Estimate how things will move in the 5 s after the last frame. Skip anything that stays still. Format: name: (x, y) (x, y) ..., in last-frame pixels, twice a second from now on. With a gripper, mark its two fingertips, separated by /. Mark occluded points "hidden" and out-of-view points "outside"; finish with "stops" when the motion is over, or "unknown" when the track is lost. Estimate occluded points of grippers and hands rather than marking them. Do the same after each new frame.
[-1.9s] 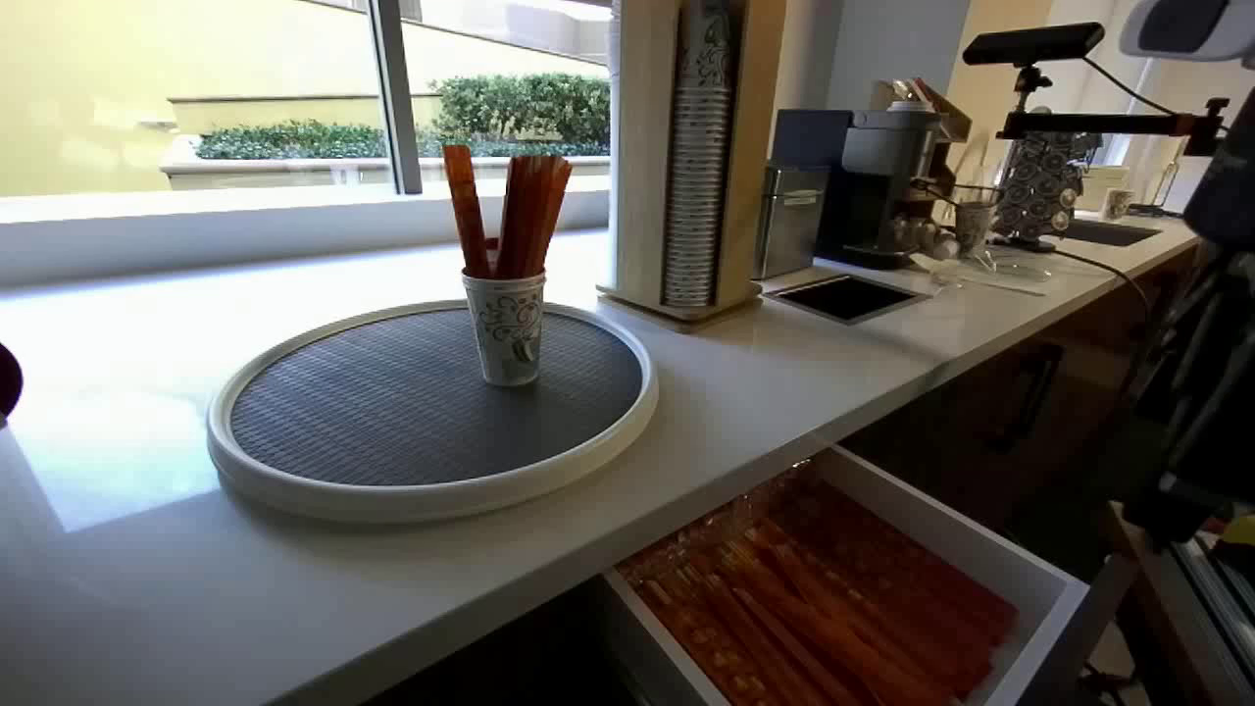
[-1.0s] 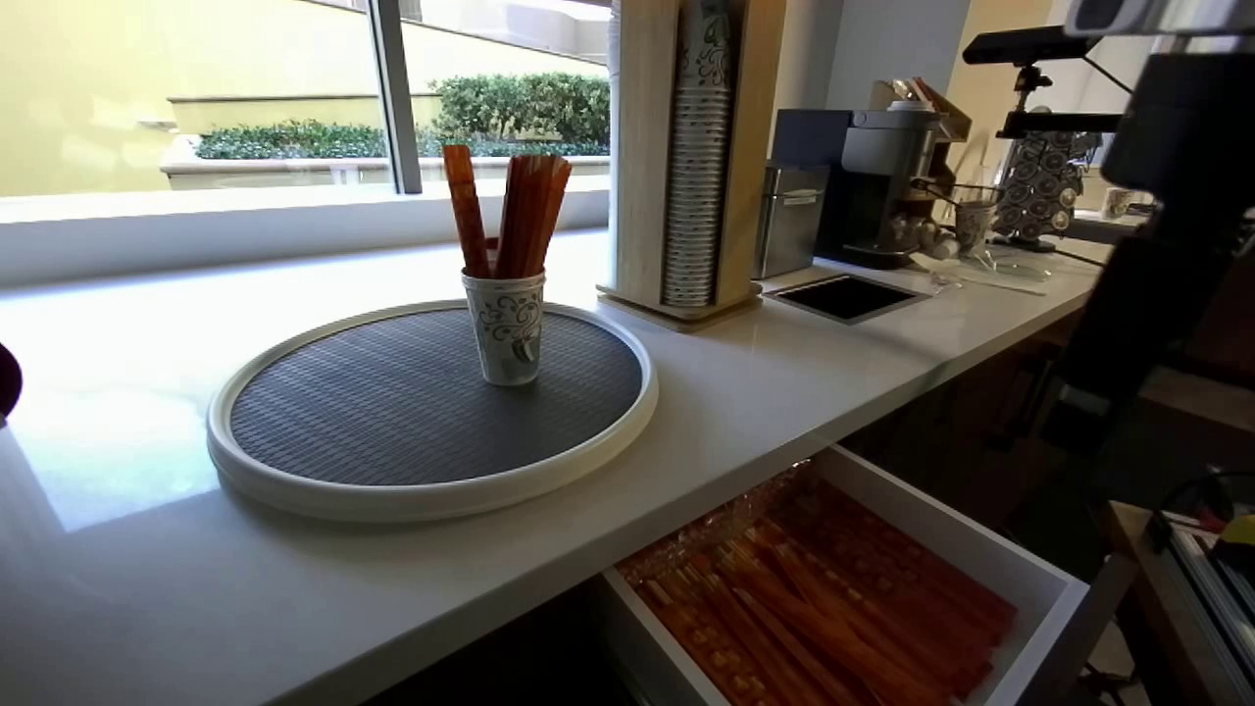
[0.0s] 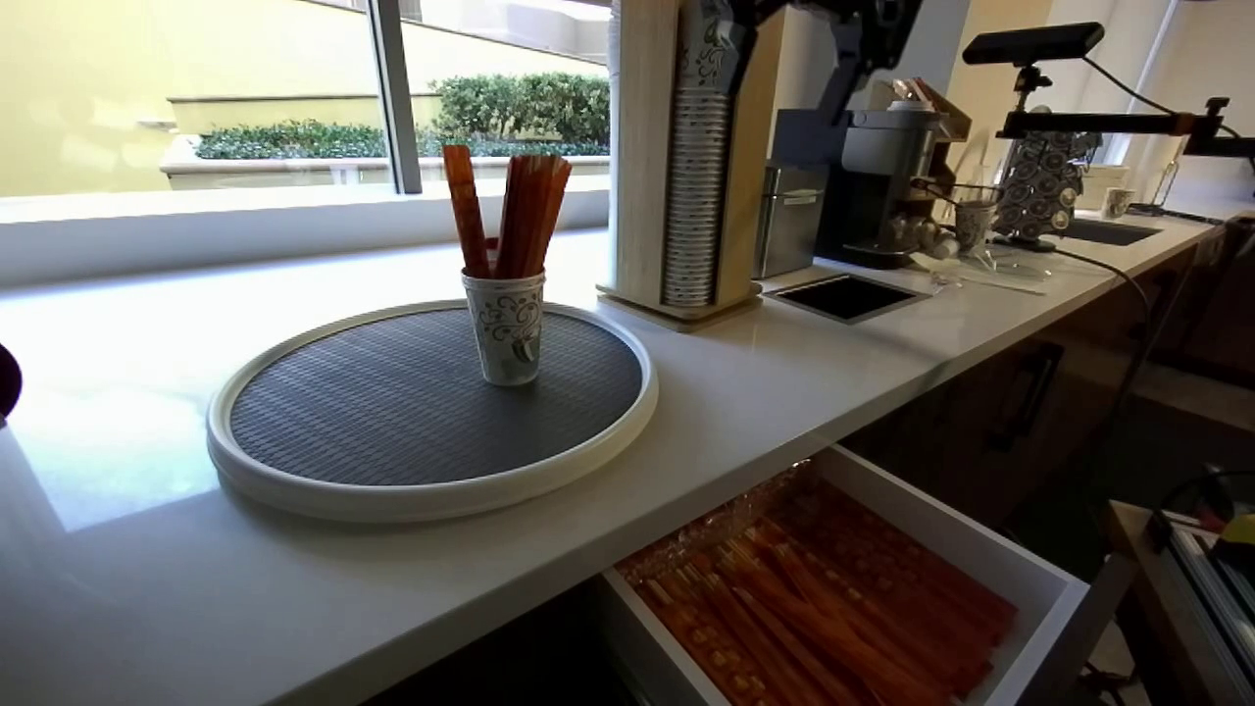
gripper: (819, 122)/(729, 95) (777, 73)/(701, 45) (761, 75)/(687, 47) (686, 93)/(604, 58) (623, 135)/(536, 99) (620, 142)/(535, 108) (600, 173)/(524, 137) (591, 176)/(519, 140) (577, 178)/(535, 159) (587, 181)/(545, 163) (576, 179)/(562, 173)

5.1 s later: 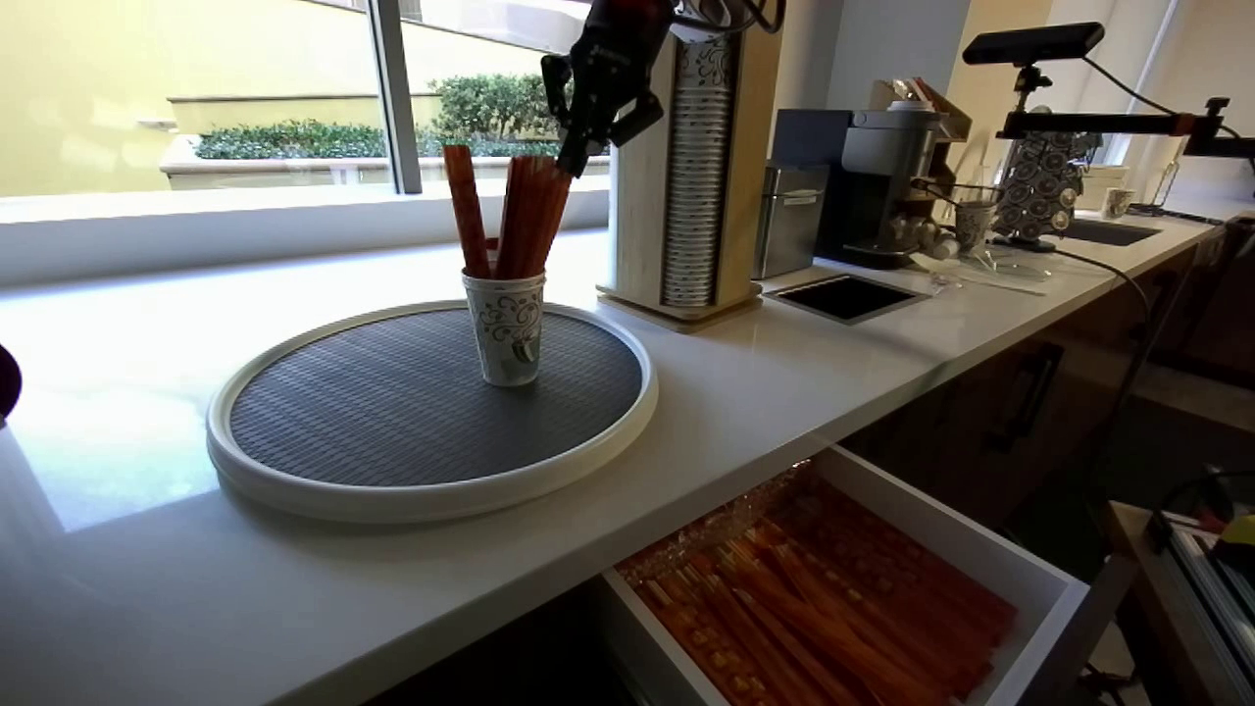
orange wrapped straw: (533, 269) (527, 262) (524, 255) (520, 259) (520, 253) (519, 244) (515, 229) (514, 226) (515, 240) (512, 244) (504, 244)
bundle of orange wrapped straws: (508, 263) (504, 261) (512, 261) (497, 263) (496, 263) (497, 262) (507, 263) (537, 273) (547, 285) (549, 286) (529, 275)
gripper: (575, 179)/(564, 174) (569, 175)/(563, 173) (563, 165)/(558, 163) (557, 170)/(552, 168) (557, 166)/(551, 164) (558, 152)/(552, 150) (548, 130)/(542, 128) (544, 134)/(538, 132) (545, 150)/(539, 148) (546, 156)/(540, 154) (535, 154)/(529, 152)

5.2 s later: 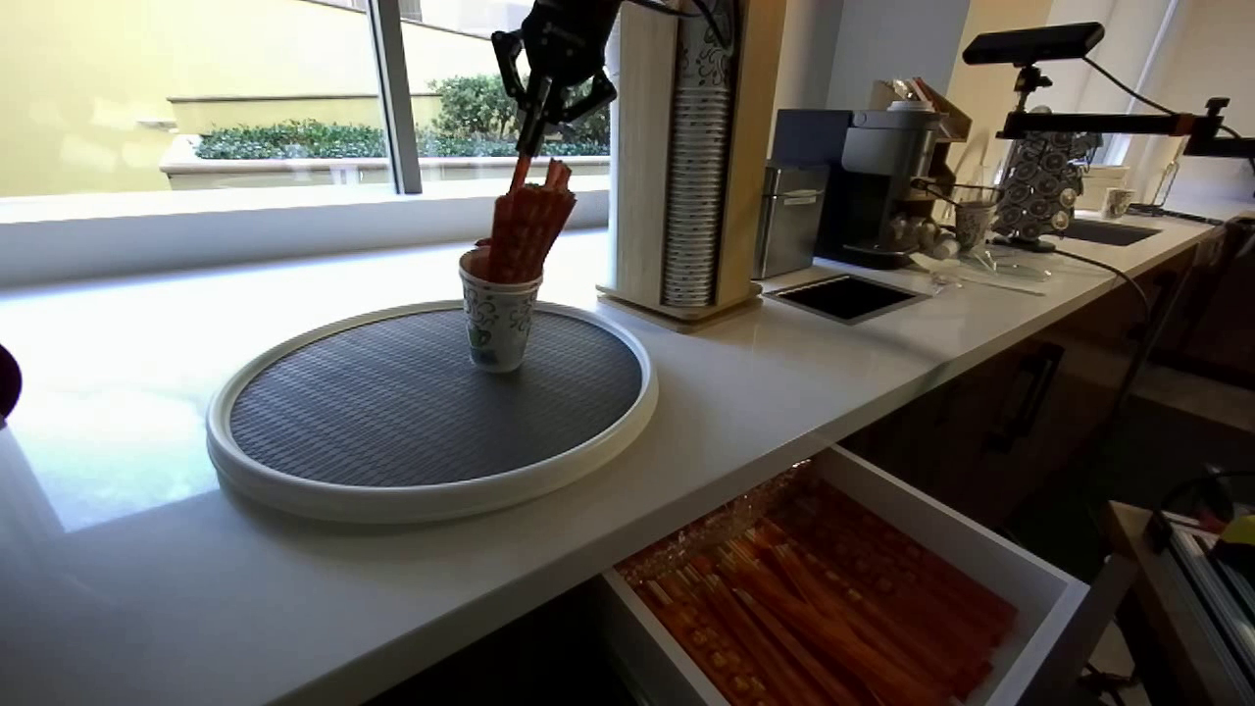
bundle of orange wrapped straws: (516, 269) (501, 269) (496, 266) (492, 262) (485, 258) (480, 254) (475, 250) (473, 249) (473, 250) (475, 253) (494, 260)

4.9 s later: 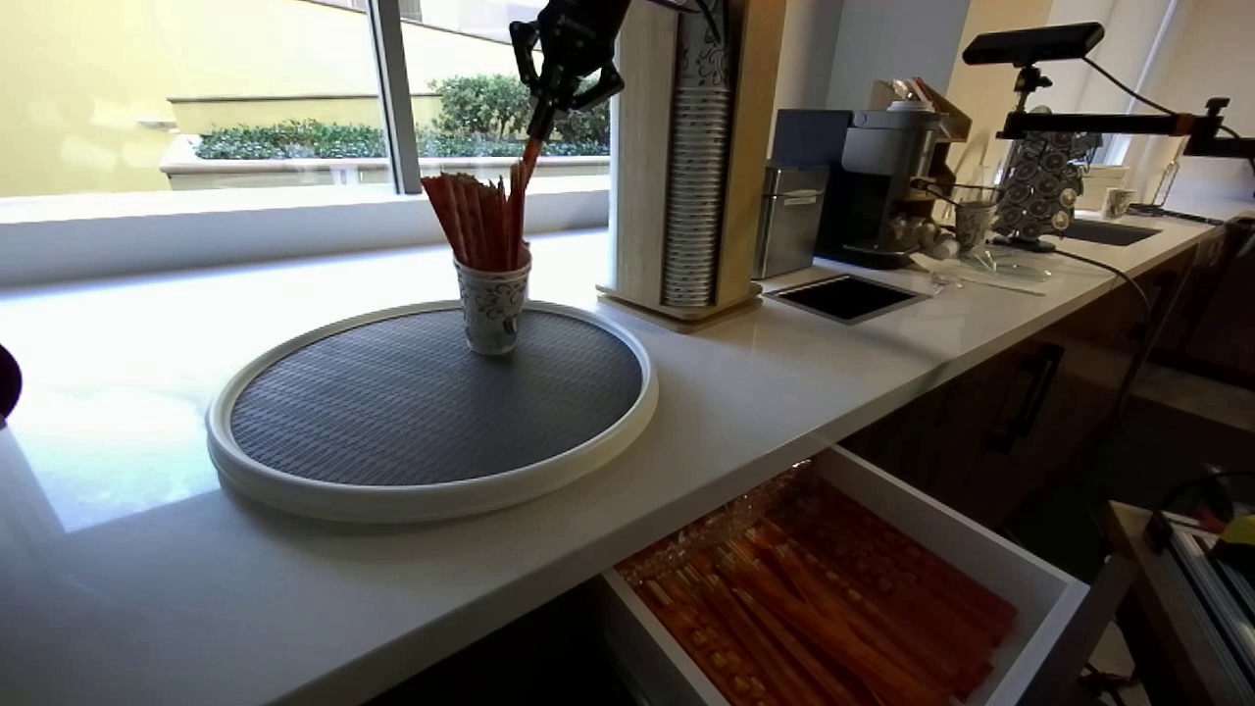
patterned paper cup: (492, 304) (504, 300) (510, 294) (500, 293) (495, 299) (497, 308) (494, 308) (487, 307) (479, 307) (472, 306) (453, 307)
orange wrapped straw: (508, 225) (514, 232) (510, 235) (500, 235) (500, 241) (510, 252) (506, 253) (498, 253) (489, 253) (479, 253) (458, 253)
bundle of orange wrapped straws: (482, 259) (523, 263) (545, 265) (539, 265) (534, 269) (536, 275) (530, 274) (522, 272) (513, 270) (505, 268) (491, 271)
gripper: (542, 142)/(537, 139) (546, 150)/(542, 147) (545, 154)/(540, 152) (534, 154)/(529, 152) (525, 159)/(520, 157) (536, 171)/(530, 170) (524, 171)/(519, 170) (513, 171)/(507, 170) (500, 169)/(494, 169) (493, 169)/(488, 169) (471, 168)/(466, 168)

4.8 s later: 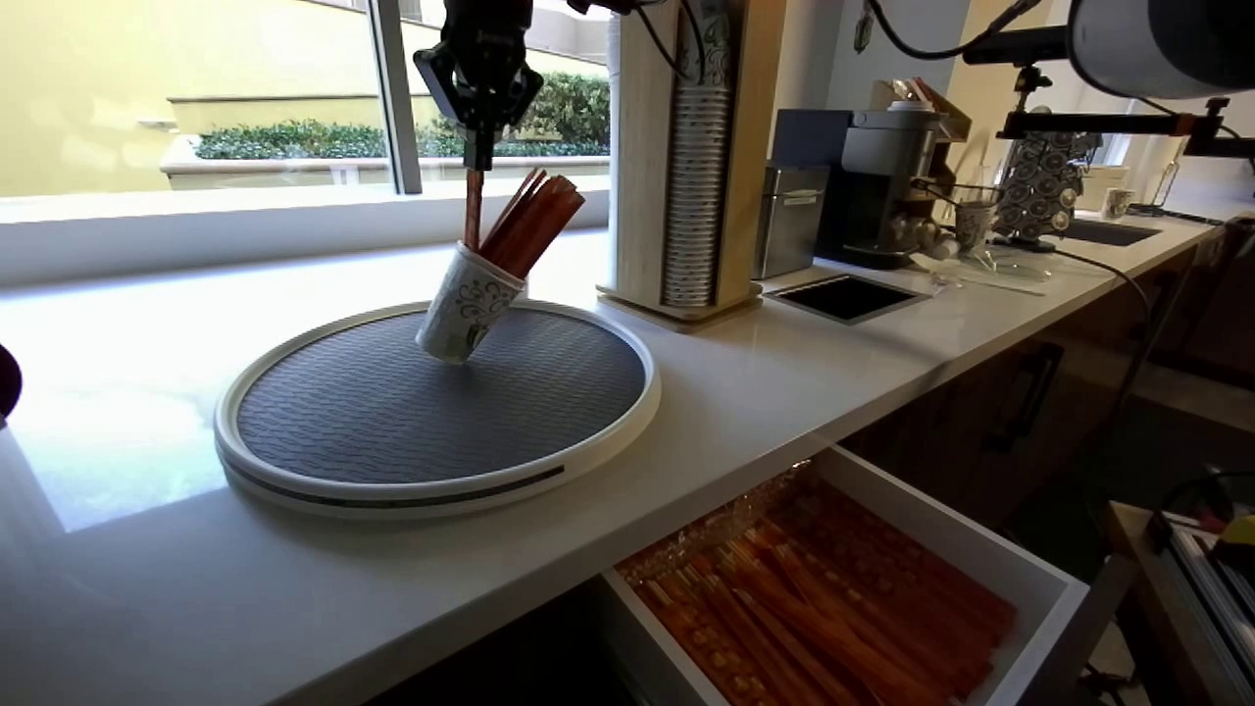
patterned paper cup: (467, 306) (432, 308) (392, 314) (389, 305) (399, 297) (411, 291) (427, 290) (444, 289) stops
orange wrapped straw: (471, 253) (439, 253) (398, 253) (396, 251) (409, 251) (423, 250) (437, 249) (454, 249) stops
bundle of orange wrapped straws: (498, 267) (480, 278) (392, 292) (374, 276) (376, 262) (383, 250) (398, 243) (417, 240) (429, 239) stops
gripper: (482, 168)/(477, 168) (455, 167)/(450, 167) (417, 170)/(412, 170) (418, 169)/(412, 169) (429, 170)/(423, 169) (449, 169)/(443, 168) (464, 171)/(459, 170) (481, 172)/(476, 170) stops

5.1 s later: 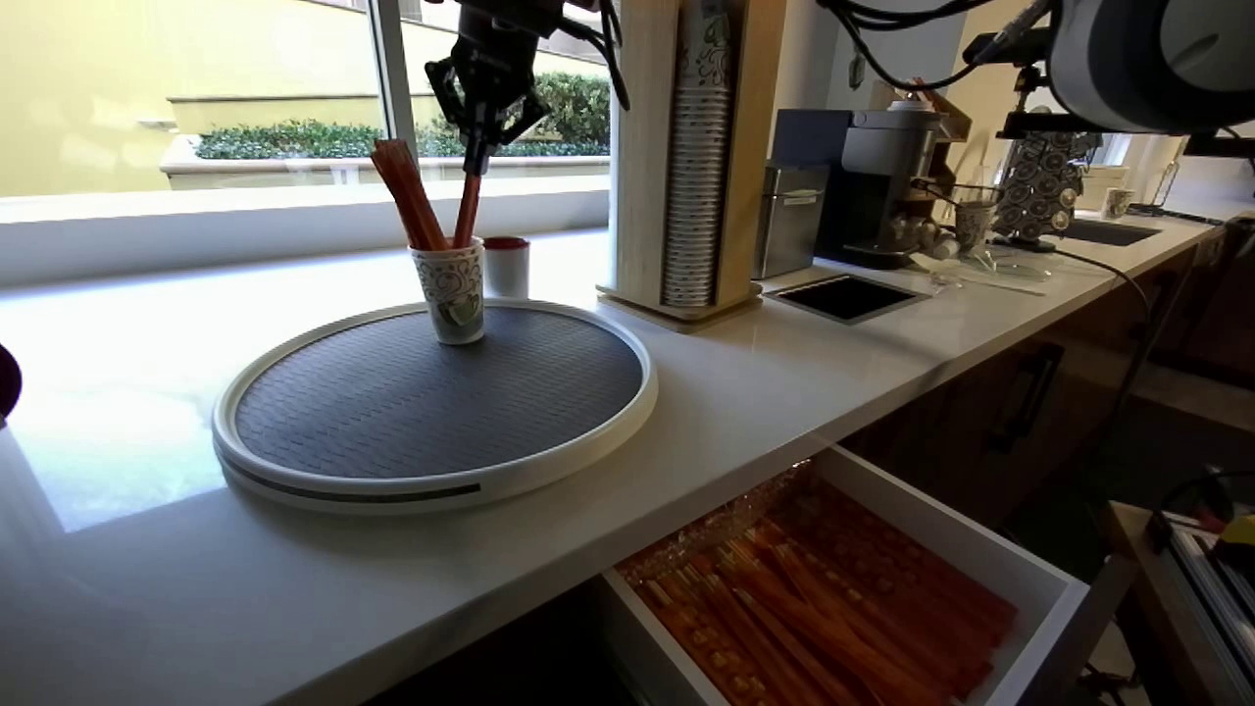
patterned paper cup: (453, 292) (457, 292) (482, 296) (509, 300) (531, 304) (535, 304) (538, 304) (539, 304) (538, 303) (534, 302) (526, 302)
orange wrapped straw: (461, 251) (464, 251) (495, 251) (528, 251) (555, 253) (562, 254) (568, 255) (569, 254) (566, 251) (559, 248) (552, 245)
bundle of orange wrapped straws: (431, 241) (441, 241) (466, 243) (492, 244) (514, 247) (522, 246) (532, 245) (540, 245) (541, 244) (535, 243) (526, 244)
gripper: (480, 174)/(475, 172) (482, 175)/(477, 173) (501, 172)/(496, 171) (543, 170)/(537, 169) (580, 172)/(574, 171) (591, 176)/(585, 174) (600, 177)/(594, 175) (601, 175)/(596, 173) (599, 172)/(594, 171) (592, 168)/(586, 166) (578, 159)/(572, 157)

